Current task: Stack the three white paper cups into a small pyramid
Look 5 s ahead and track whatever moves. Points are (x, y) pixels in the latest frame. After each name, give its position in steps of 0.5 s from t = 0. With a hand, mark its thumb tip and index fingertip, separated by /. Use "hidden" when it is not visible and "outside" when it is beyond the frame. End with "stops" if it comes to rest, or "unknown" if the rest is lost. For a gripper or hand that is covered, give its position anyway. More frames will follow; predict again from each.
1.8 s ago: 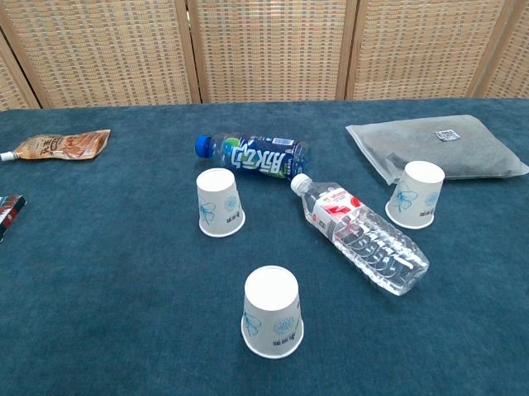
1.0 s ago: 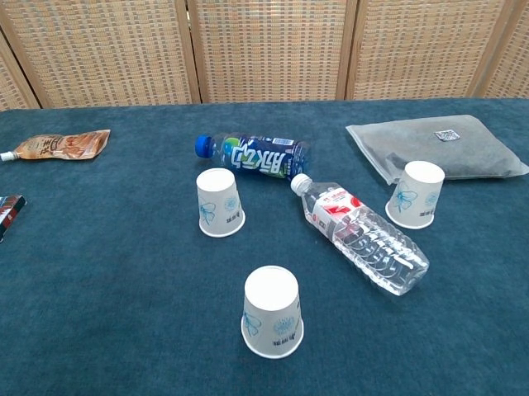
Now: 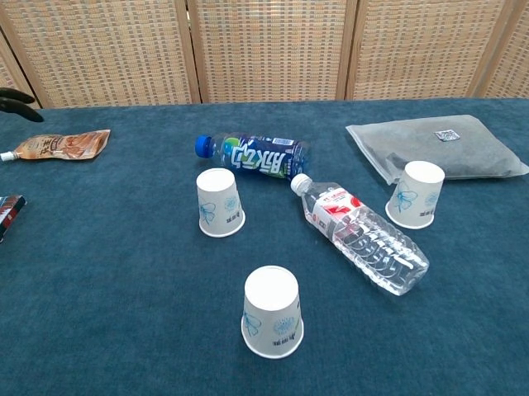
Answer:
white paper cup: (220, 203) (220, 203) (220, 203) (220, 203) (212, 205) (193, 223) (180, 246) (192, 285) (201, 301) (209, 306) (211, 309)
left robot hand: (0, 192)/(41, 120) (102, 203)/(150, 130) (177, 205)/(215, 145) (213, 218)/(242, 171) (204, 217)/(225, 181) (181, 237)/(209, 200) (164, 262)/(199, 224) (174, 302)/(213, 263) (183, 318)/(223, 278) (190, 324)/(233, 282) (187, 326)/(245, 270)

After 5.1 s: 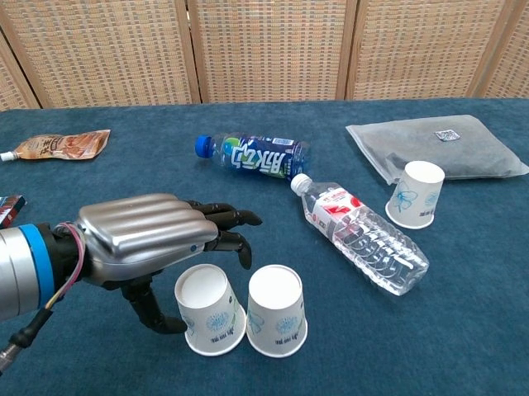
white paper cup: (415, 195) (415, 195) (415, 195) (415, 195) (415, 195) (415, 195) (415, 195) (415, 195) (415, 195) (411, 180) (386, 155)
left robot hand: (185, 327)/(247, 266) (158, 264)/(222, 192) (31, 188)/(86, 110) outside outside outside outside outside outside outside outside
right robot hand: outside outside outside outside (527, 136)/(497, 75) (469, 157)/(433, 98) (427, 178)/(388, 122) (433, 190)/(397, 141) (436, 203)/(410, 165) (432, 187)/(407, 149) (408, 162)/(384, 122)

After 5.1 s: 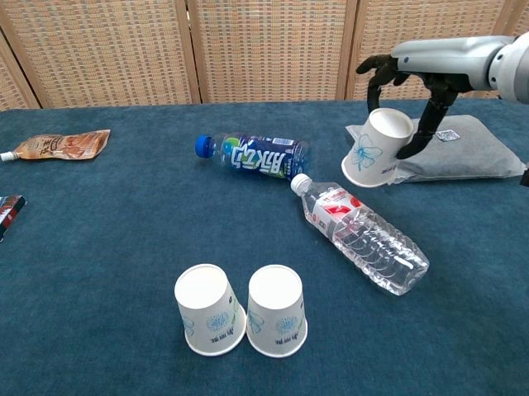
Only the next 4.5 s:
white paper cup: (377, 148) (315, 172) (277, 209) (256, 228) (253, 240) (255, 252) (250, 265) stops
right robot hand: (399, 155)/(374, 114) (344, 179)/(308, 134) (310, 215)/(265, 162) (289, 235)/(244, 180) (286, 247)/(240, 191) (288, 259)/(243, 205) (283, 272)/(238, 218) (279, 270)/(228, 215) (307, 256)/(246, 195) (382, 230)/(312, 157)

